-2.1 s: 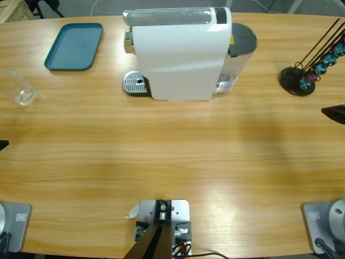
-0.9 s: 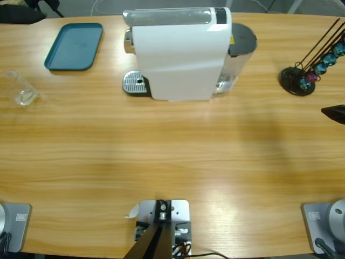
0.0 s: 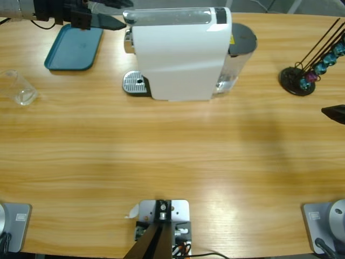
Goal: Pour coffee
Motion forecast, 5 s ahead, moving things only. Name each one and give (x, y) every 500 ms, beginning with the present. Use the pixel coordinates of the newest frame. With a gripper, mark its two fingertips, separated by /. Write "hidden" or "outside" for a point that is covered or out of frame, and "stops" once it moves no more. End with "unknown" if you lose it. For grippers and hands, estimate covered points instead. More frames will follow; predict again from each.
silver coffee machine lever: (167, 17) (168, 16) (209, 5) stops
robot's left gripper: (116, 17)/(118, 12) (120, 7)/(120, 7) outside outside (42, 37)/(67, 74) (42, 37)/(67, 73) (42, 38)/(67, 73) (42, 38)/(67, 73) (43, 42)/(68, 76) (45, 48)/(69, 82) (47, 51)/(71, 84)
robot's right gripper: (340, 112)/outside (340, 112)/outside (343, 109)/outside outside (340, 44)/outside outside outside outside outside outside outside

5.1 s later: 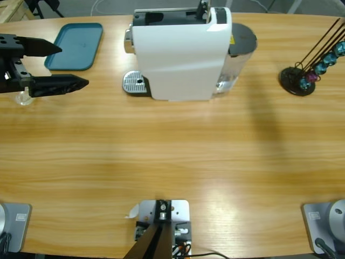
blue coffee capsule: hidden (167, 5) (125, 4) (131, 7) (138, 10) (145, 12) (148, 13) (151, 14) (154, 15) (154, 16) hidden
robot's left gripper: (46, 50)/(70, 85) (24, 76)/(45, 116) (21, 82)/(41, 122) (25, 82)/(46, 121) (26, 82)/(46, 121) (26, 82)/(46, 121) (26, 83)/(47, 122) (26, 82)/(47, 121) (28, 79)/(49, 117) (29, 87)/(50, 124) (30, 87)/(50, 124)
robot's right gripper: outside outside outside outside outside (154, 5)/(154, 5) (154, 5)/(154, 5) (146, 25)/outside outside outside (140, 8)/(140, 8)

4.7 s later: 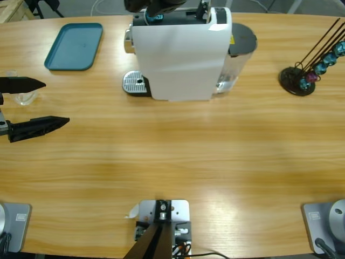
blue coffee capsule: (154, 16) hidden hidden (163, 12) (154, 16) (154, 16) hidden hidden hidden hidden hidden
robot's left gripper: (30, 87)/(50, 124) (30, 88)/(51, 125) (30, 88)/(51, 125) (32, 86)/(53, 123) (33, 86)/(54, 123) (33, 86)/(54, 123) (33, 86)/(54, 123) (33, 86)/(54, 123) (34, 86)/(55, 122) (36, 85)/(58, 121) (38, 85)/(59, 121)
robot's right gripper: outside (147, 16)/(147, 16) (158, 4)/(158, 4) outside outside outside (145, 6)/(145, 6) outside (149, 8)/(149, 8) (156, 13)/(156, 13) outside

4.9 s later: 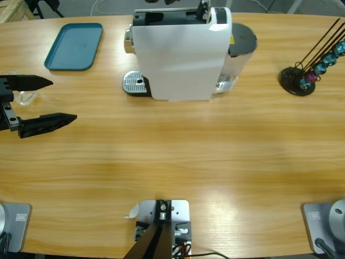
blue coffee capsule: (340, 49) (340, 49) (340, 49) (340, 49) (340, 49) (340, 49) (340, 49) (342, 46) hidden hidden (117, 4)
robot's left gripper: (38, 85)/(59, 121) (38, 85)/(59, 121) (37, 81)/(58, 117) (35, 75)/(56, 111) (36, 74)/(57, 110) (38, 75)/(58, 111) (38, 75)/(59, 111) (39, 76)/(59, 112) (41, 78)/(61, 115) (42, 79)/(62, 115) (42, 81)/(62, 117)
robot's right gripper: outside (190, 23)/(248, 1) (332, 69)/outside outside (338, 51)/outside (341, 53)/outside outside outside outside outside outside

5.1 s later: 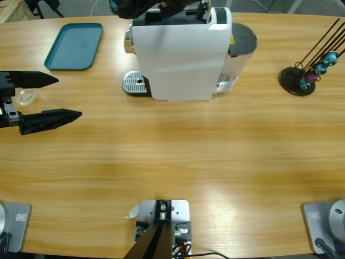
silver coffee machine lever: (209, 5) (209, 5) (209, 5) (209, 5) (209, 5) (209, 5) (209, 5) (209, 5) (205, 5) (194, 4) (173, 7)
blue coffee capsule: (117, 4) (138, 6) (142, 4) (147, 4) (150, 11) (146, 13) hidden hidden hidden hidden hidden
robot's left gripper: (43, 82)/(63, 118) (43, 82)/(63, 118) (45, 88)/(65, 123) (45, 89)/(65, 124) (45, 90)/(65, 125) (45, 92)/(65, 127) (43, 88)/(64, 122) (16, 92)/(37, 124) (7, 100)/(28, 134) (7, 100)/(28, 134) (5, 98)/(27, 130)
robot's right gripper: outside (149, 3)/(149, 3) (155, 3)/(155, 3) (156, 2)/(156, 2) (156, 12)/(158, 9) (146, 27)/outside (141, 14)/(141, 14) (242, 0)/(242, 0) outside outside outside

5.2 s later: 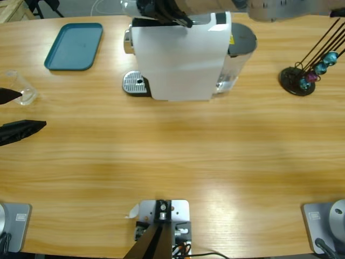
silver coffee machine lever: (163, 10) (166, 15) stops
clear glass cup: (17, 88) (17, 88) (17, 88) (17, 88) (17, 88) (17, 88) (18, 87) (36, 81) (60, 61) (85, 55) (112, 64)
robot's left gripper: (5, 98)/(26, 129) (2, 96)/(25, 126) outside outside outside/(16, 84) outside/(25, 84) (9, 87)/(25, 87) (25, 84)/(25, 84) (56, 71)/(56, 71) (83, 51)/(83, 51) (110, 64)/(110, 64)
robot's right gripper: (143, 7)/(143, 7) (130, 11)/(156, 21) outside (190, 37)/(237, 25) (189, 52)/(236, 39) (189, 71)/(233, 57) (189, 71)/(233, 57) (190, 72)/(234, 58) (280, 63)/(315, 40) outside (344, 81)/outside

